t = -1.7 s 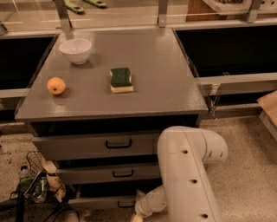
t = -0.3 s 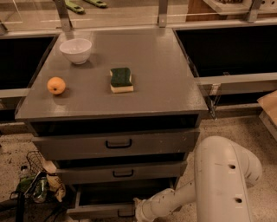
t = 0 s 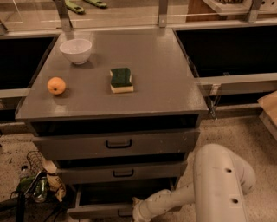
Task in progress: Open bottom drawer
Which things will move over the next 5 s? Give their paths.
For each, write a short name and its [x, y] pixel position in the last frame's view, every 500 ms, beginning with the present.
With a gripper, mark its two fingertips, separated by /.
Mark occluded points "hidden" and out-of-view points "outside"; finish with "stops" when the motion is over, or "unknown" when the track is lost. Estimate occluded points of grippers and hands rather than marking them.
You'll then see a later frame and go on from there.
grey drawer with black handle: [123, 199] [123, 200] [123, 202] [123, 203] [123, 203] [123, 204] [124, 206] stops
white robot gripper: [134, 199]/[134, 218] [133, 200]/[134, 219] [130, 204]/[132, 220] [127, 207]/[130, 220] [126, 208]/[129, 220] [125, 210]/[129, 220] [124, 214]/[128, 220] [121, 220]/[126, 220] [121, 219]/[126, 220] [124, 217]/[128, 220] [126, 215]/[130, 220]

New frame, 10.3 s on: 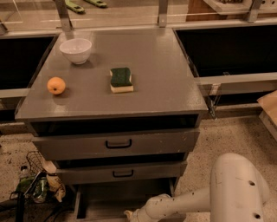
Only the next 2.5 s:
grey drawer with black handle: [124, 207] [124, 207] [124, 207] [124, 208] [124, 212] [125, 214]
white robot gripper: [125, 212]/[129, 220] [124, 213]/[128, 220] [122, 214]/[127, 220] [121, 217]/[127, 220] [122, 220]/[127, 220] outside

